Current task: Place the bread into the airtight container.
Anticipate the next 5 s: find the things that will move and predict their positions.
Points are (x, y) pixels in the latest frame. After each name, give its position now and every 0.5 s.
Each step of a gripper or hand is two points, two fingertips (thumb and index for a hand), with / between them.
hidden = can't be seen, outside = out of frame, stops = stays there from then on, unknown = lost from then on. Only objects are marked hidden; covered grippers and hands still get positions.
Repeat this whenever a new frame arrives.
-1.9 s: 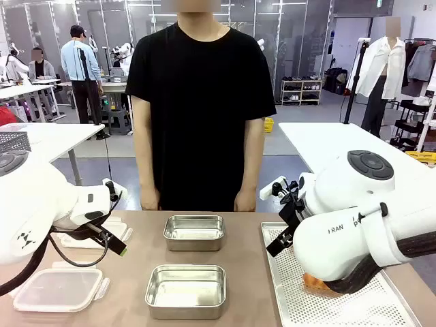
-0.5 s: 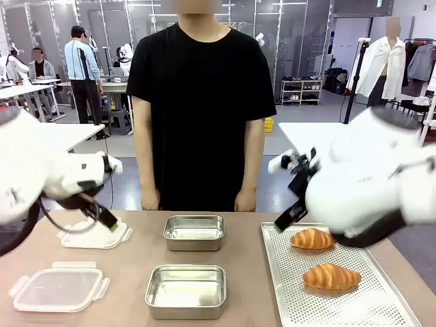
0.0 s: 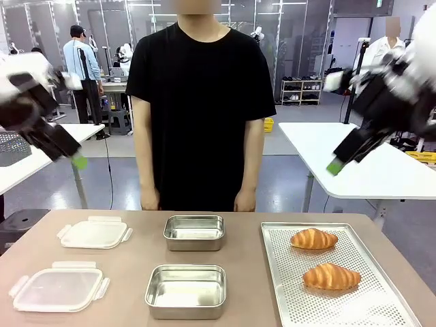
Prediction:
robot's left gripper: (90, 171)/(68, 163) outside outside stops
robot's right gripper: (354, 160)/(331, 171) (430, 94)/(408, 105) outside/(431, 87) outside/(431, 86) outside/(427, 90) (395, 104)/(412, 133) (364, 168)/(387, 196) (347, 193)/(359, 222) (349, 189)/(362, 219) (336, 208)/(347, 236) (328, 235)/(338, 261)

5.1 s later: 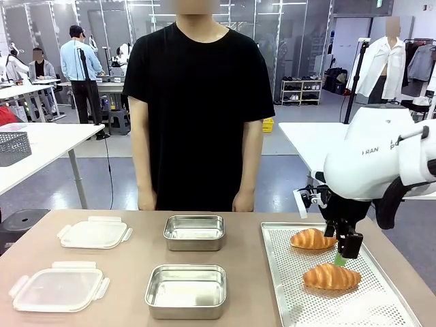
large golden croissant: (332, 277) (332, 277) (332, 277) (332, 277) (332, 277) (328, 265) (290, 248) (244, 257) (205, 266) (194, 277) (191, 279)
robot's right gripper: (329, 238)/(338, 264) (325, 253)/(334, 278) (327, 262)/(336, 287) (325, 268)/(334, 291) (326, 274)/(332, 290) (323, 266)/(327, 277) (283, 248)/(284, 257) (224, 256)/(224, 264) (201, 271)/(199, 280) (194, 276)/(191, 290) (193, 268)/(188, 288)

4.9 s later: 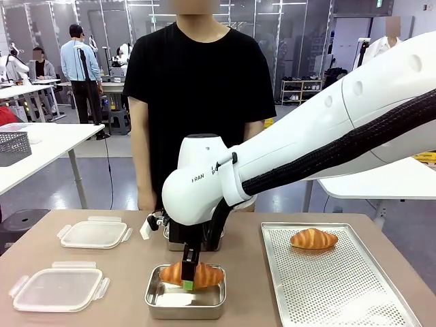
large golden croissant: (191, 275) (190, 292) stops
large clear plastic lid: (59, 288) (59, 288) (59, 288) (59, 288) (59, 288) (59, 288) (59, 288) (59, 288) (59, 288) (109, 284) (158, 279)
hand on the left: (155, 211)/(151, 217) (155, 211)/(151, 217) (156, 211)/(151, 217) (158, 209)/(154, 215) (160, 207)/(157, 214) (168, 206)/(165, 211) (159, 196)/(160, 202) (83, 208)/(80, 217) (22, 276)/(10, 290) (71, 275)/(59, 285) (120, 273)/(108, 281)
hand on the right: (234, 211)/(239, 217) (234, 211)/(239, 217) (235, 211)/(240, 217) (238, 211)/(242, 217) (240, 211)/(244, 217) (245, 210)/(249, 216) (228, 202)/(230, 211) (156, 194)/(155, 208) (95, 270)/(105, 295) (146, 272)/(158, 289) (198, 274)/(210, 283)
robot's right gripper: (193, 271)/(188, 288) (193, 264)/(187, 288) (194, 264)/(187, 288) (193, 264)/(187, 288) (193, 262)/(187, 286) (230, 209)/(223, 231) (304, 192)/(296, 211) (344, 213)/(340, 232) (343, 214)/(339, 233) (341, 206)/(341, 226) (314, 198)/(317, 218)

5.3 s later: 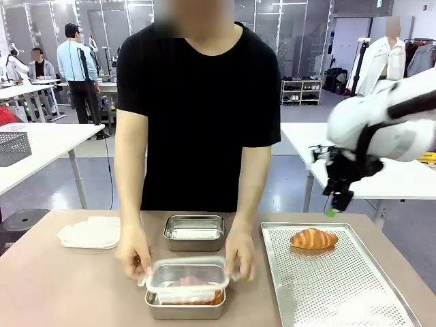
large clear plastic lid: (188, 277) (186, 286) stops
hand on the left: (150, 272)/(137, 278) (150, 280)/(136, 285) (169, 268)/(168, 295) (176, 272)/(183, 306) (168, 293)/(172, 312) (160, 266)/(155, 284) (166, 216)/(161, 227) (167, 205)/(163, 211) (175, 206)/(172, 211) (184, 202)/(180, 207) (174, 203)/(171, 208)
hand on the right: (228, 275)/(242, 279) (222, 284)/(240, 290) (207, 269)/(210, 296) (202, 272)/(194, 302) (210, 292)/(200, 305) (232, 254)/(235, 270) (246, 202)/(253, 214) (249, 198)/(252, 204) (244, 205)/(247, 211) (259, 201)/(262, 207) (252, 204)/(256, 209)
robot's right gripper: (326, 196)/(328, 215) (425, 195)/(419, 212) outside outside outside outside outside outside (433, 188)/(431, 214) (354, 164)/(368, 191) (332, 193)/(346, 216)

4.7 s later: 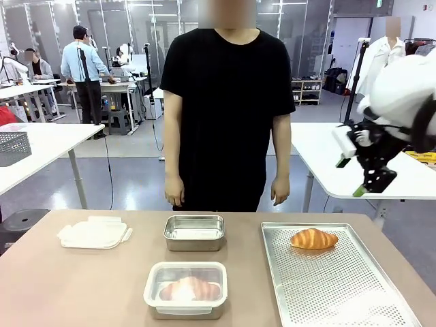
small golden croissant: (314, 239) (314, 239) (314, 239) (314, 239) (314, 239) (314, 239) (314, 239) (314, 239) (315, 238) (314, 226) (293, 210)
hand on the left: (183, 201)/(180, 206) (167, 204)/(165, 209) (160, 205)/(156, 210) (168, 205)/(164, 210) stops
hand on the right: (272, 199)/(275, 205) (239, 207)/(243, 212) (234, 208)/(238, 213) (238, 205)/(241, 211) (239, 205)/(242, 211) (240, 204)/(243, 211) (241, 204)/(243, 211) (240, 205)/(243, 211) (237, 206)/(241, 212) stops
robot's right gripper: (338, 171)/(353, 197) (328, 203)/(341, 226) (316, 214)/(326, 236) (316, 214)/(326, 236) (309, 218)/(318, 238) (308, 221)/(316, 240) (309, 227)/(316, 245) (309, 234)/(316, 251) (309, 238)/(314, 250) (309, 223)/(314, 235) (288, 206)/(292, 218)

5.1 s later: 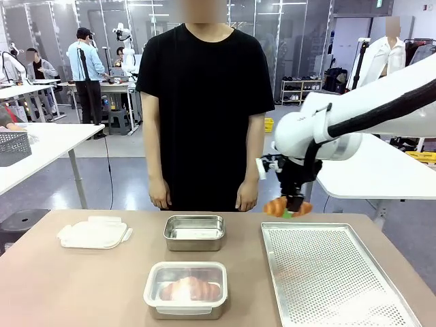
small golden croissant: (287, 207) (232, 204) (206, 213) (195, 221) (193, 226) (193, 232) (193, 236) stops
hand on the left: (170, 204)/(167, 209) (170, 204)/(167, 209) (170, 204)/(166, 209) (169, 205)/(166, 209) (168, 205)/(164, 210) (167, 205)/(164, 210) (166, 205)/(162, 210) (161, 206)/(156, 210) (155, 206)/(150, 211) (128, 211)/(123, 217) (97, 216)/(90, 223)
hand on the right: (236, 207)/(240, 212) (236, 207)/(240, 212) (236, 207)/(240, 212) (236, 207)/(240, 212) (235, 207)/(240, 212) (234, 208)/(239, 212) (233, 208)/(238, 213) (229, 208)/(233, 213) (225, 209)/(229, 214) (196, 211)/(201, 220) (162, 214)/(167, 227)
robot's right gripper: (279, 205)/(283, 217) (230, 202)/(230, 214) (202, 212)/(200, 223) (193, 219)/(190, 231) (194, 220)/(190, 233) (194, 217)/(190, 232) (196, 216)/(192, 232) (196, 216)/(192, 231) (196, 216)/(192, 231) (203, 199)/(200, 214) (242, 157)/(236, 169)

